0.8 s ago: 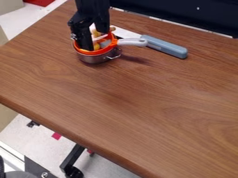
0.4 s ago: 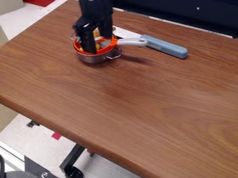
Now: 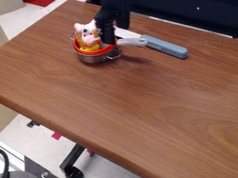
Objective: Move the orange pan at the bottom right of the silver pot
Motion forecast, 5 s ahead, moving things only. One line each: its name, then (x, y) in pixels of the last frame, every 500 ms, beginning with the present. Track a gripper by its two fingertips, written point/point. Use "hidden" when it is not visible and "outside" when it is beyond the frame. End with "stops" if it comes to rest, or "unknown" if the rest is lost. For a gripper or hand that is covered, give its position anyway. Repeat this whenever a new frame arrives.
orange pan with gray handle: (103, 42) (103, 42) (103, 42) (103, 42) (102, 42) (101, 40) (100, 35) (99, 30) (109, 50) (115, 71) (115, 84)
pink plush toy: (91, 33) (91, 33) (91, 33) (92, 33) (90, 32) (89, 31) (89, 23) (90, 15) (100, 33) (106, 55) (106, 68)
toy utensil with yellow handle: (95, 46) (95, 46) (95, 46) (95, 46) (94, 45) (92, 44) (92, 37) (91, 31) (100, 50) (105, 71) (106, 84)
silver pot: (95, 48) (95, 48) (95, 48) (95, 47) (94, 47) (93, 48) (91, 48) (88, 48) stops
black robot gripper: (110, 44)/(124, 28) (121, 44)/(132, 30) (125, 51)/(135, 37) (128, 55)/(135, 44) (128, 52)/(133, 42) (126, 48)/(131, 38) (127, 45)/(133, 36) (127, 43)/(134, 33) (135, 65)/(142, 55) (140, 89)/(147, 78) (140, 103)/(147, 91)

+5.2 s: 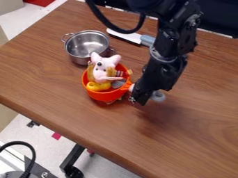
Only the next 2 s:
black robot gripper: (139, 104)/(147, 93) (133, 108)/(150, 88) (128, 97)/(144, 77) (105, 64)/(126, 46) (69, 38)/(88, 22)

